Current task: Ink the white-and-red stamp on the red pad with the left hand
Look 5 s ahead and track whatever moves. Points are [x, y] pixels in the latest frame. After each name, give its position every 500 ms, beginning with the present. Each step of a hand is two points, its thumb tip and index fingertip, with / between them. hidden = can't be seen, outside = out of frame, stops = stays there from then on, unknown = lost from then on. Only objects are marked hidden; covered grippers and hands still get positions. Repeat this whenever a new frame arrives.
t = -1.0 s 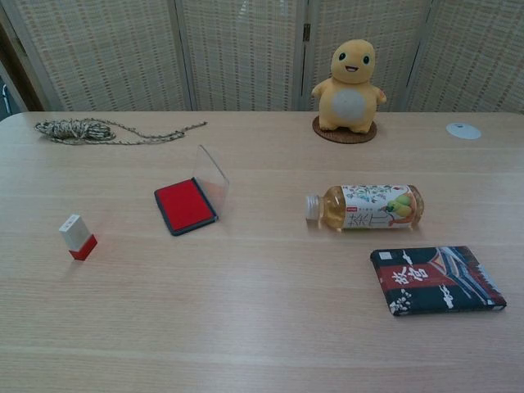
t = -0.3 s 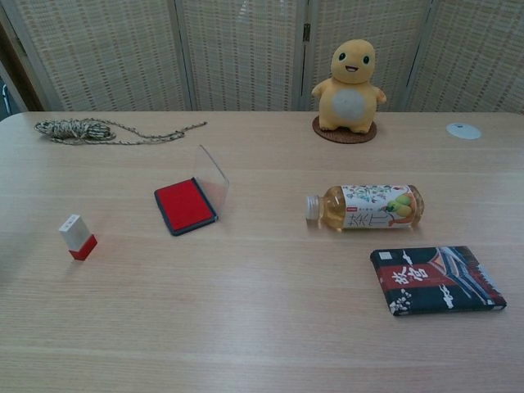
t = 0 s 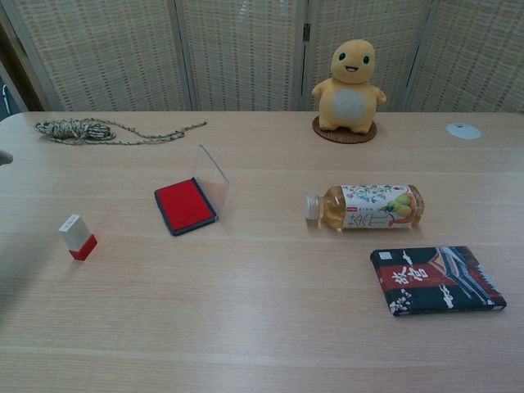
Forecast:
white-and-red stamp: [78, 237] [78, 237] [78, 237] [77, 238] [75, 240] [71, 239] [81, 219] [115, 199] [144, 196] [163, 194] [170, 196]
left robot hand: [0, 221]/[11, 159] [37, 246]/[72, 195] [60, 248]/[88, 210] [64, 247]/[86, 220] [64, 246]/[82, 224] [63, 243]/[76, 223] [73, 222]/[86, 203] [108, 200]/[120, 184] [139, 197]/[150, 181] [158, 194]/[169, 179] [166, 196]/[177, 181]

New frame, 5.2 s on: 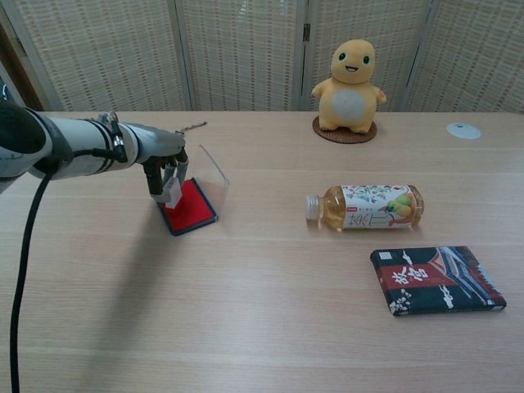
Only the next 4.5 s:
white-and-red stamp: [174, 197] [174, 196] [133, 186] [119, 196] [119, 207] [121, 215] stops
left robot hand: [169, 197]/[180, 182] [169, 196]/[181, 179] [128, 188]/[140, 170] [112, 197]/[124, 181] [113, 209]/[125, 193] [115, 217]/[126, 200] [115, 220]/[128, 202] [109, 210]/[132, 174] outside outside

